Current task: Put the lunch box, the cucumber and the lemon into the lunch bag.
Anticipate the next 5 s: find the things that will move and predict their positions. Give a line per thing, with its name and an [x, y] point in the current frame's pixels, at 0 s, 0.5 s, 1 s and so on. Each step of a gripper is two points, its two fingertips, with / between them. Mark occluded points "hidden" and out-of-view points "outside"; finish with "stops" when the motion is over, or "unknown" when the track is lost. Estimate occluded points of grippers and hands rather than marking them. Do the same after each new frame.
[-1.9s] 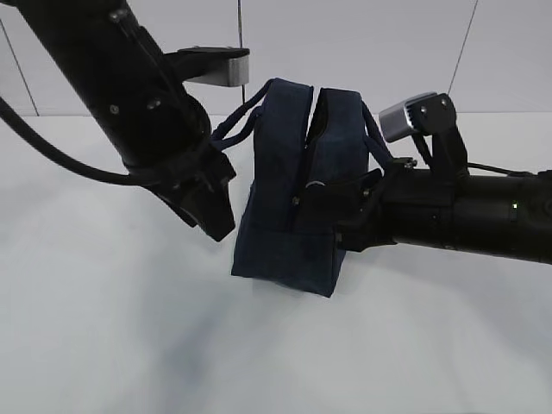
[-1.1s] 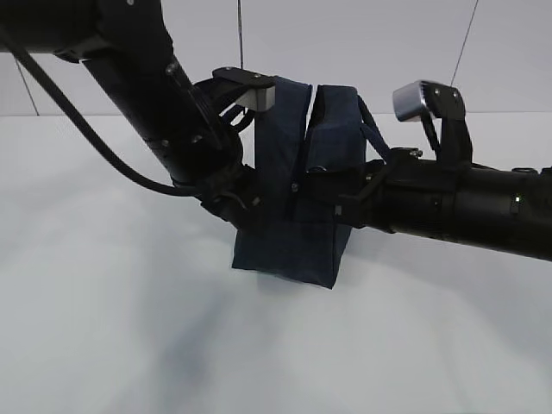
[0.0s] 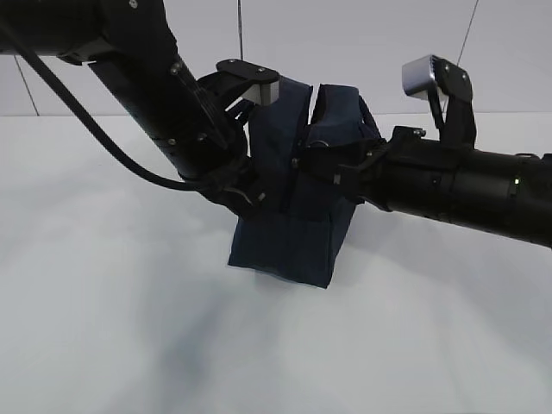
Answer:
robot's left gripper: [257, 211]/[257, 211] [257, 211]/[257, 211] [258, 209]/[258, 209] [258, 209]/[258, 209] [258, 210]/[258, 210] [258, 213]/[258, 213] [257, 229]/[257, 229] [257, 229]/[257, 229] [257, 229]/[257, 229] [257, 229]/[257, 229] [254, 182]/[276, 191]
robot's right gripper: [305, 157]/[305, 157] [305, 128]/[305, 128] [317, 117]/[317, 117] [319, 116]/[319, 116] [318, 106]/[318, 106] [322, 103]/[322, 103] [328, 96]/[328, 96] [333, 88]/[334, 88] [325, 64]/[325, 64] [331, 65]/[332, 65] [333, 67]/[333, 67]

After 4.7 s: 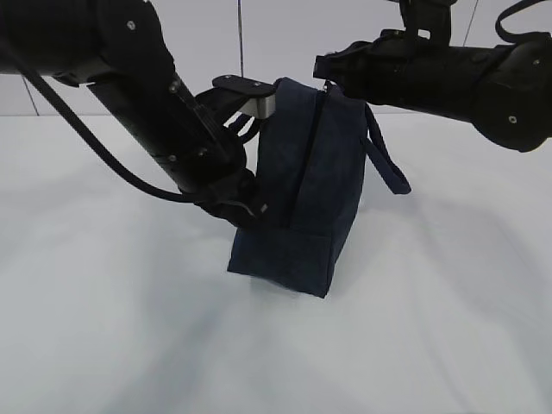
navy lunch bag: [301, 186] [301, 185] [301, 183] [301, 181] [298, 184] [292, 189] [287, 193] [286, 196] [285, 196] [284, 196] [279, 195]
robot's left gripper: [257, 222]/[259, 223] [257, 166]/[282, 176] [252, 109]/[276, 119] [270, 126]/[293, 134] [279, 153]/[281, 153] [269, 163]/[270, 164] [259, 173]/[261, 174] [256, 171]/[260, 173] [258, 93]/[287, 99] [264, 122]/[292, 125] [287, 137]/[288, 137]
robot's right gripper: [331, 66]/[331, 66] [333, 67]/[333, 67] [333, 67]/[333, 67] [333, 67]/[333, 67] [333, 71]/[333, 71] [336, 59]/[336, 59] [342, 80]/[342, 80] [344, 81]/[344, 81] stops

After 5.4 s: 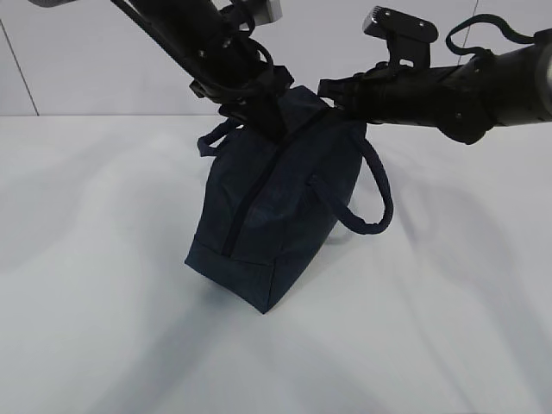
navy lunch bag: [279, 196] [277, 197] [278, 199] [278, 200] [278, 202] [277, 202] [275, 202] [271, 201] [260, 199] [255, 198] [255, 198]
robot's left gripper: [283, 138]/[283, 138] [281, 136]/[281, 136] [289, 140]/[289, 140] [291, 140]/[291, 140] [292, 140]/[292, 140] [291, 140]/[291, 140] [288, 141]/[288, 141] [282, 142]/[282, 142] [263, 144]/[264, 144] [227, 138]/[261, 144] [204, 77]/[241, 84]
robot's right gripper: [343, 100]/[343, 100] [356, 104]/[356, 104] [355, 120]/[355, 120] [355, 127]/[355, 127] [353, 141]/[353, 141] [352, 142]/[352, 142] [357, 140]/[357, 140] [354, 122]/[372, 126] [385, 121]/[421, 120] [428, 128]/[469, 121] [422, 111]/[462, 104]

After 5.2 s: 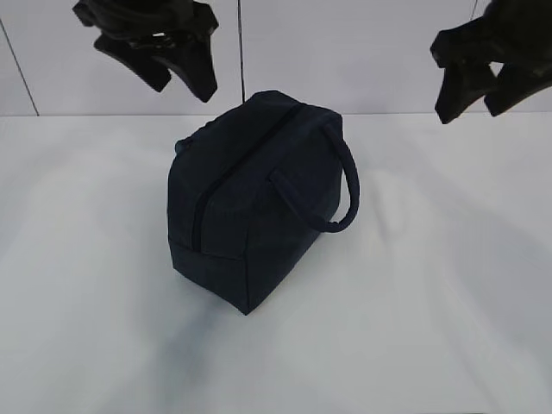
robot's left gripper: [169, 83]/[208, 91] [58, 5]/[101, 12] outside outside stops
robot's right gripper: [448, 115]/[491, 109] outside outside stops

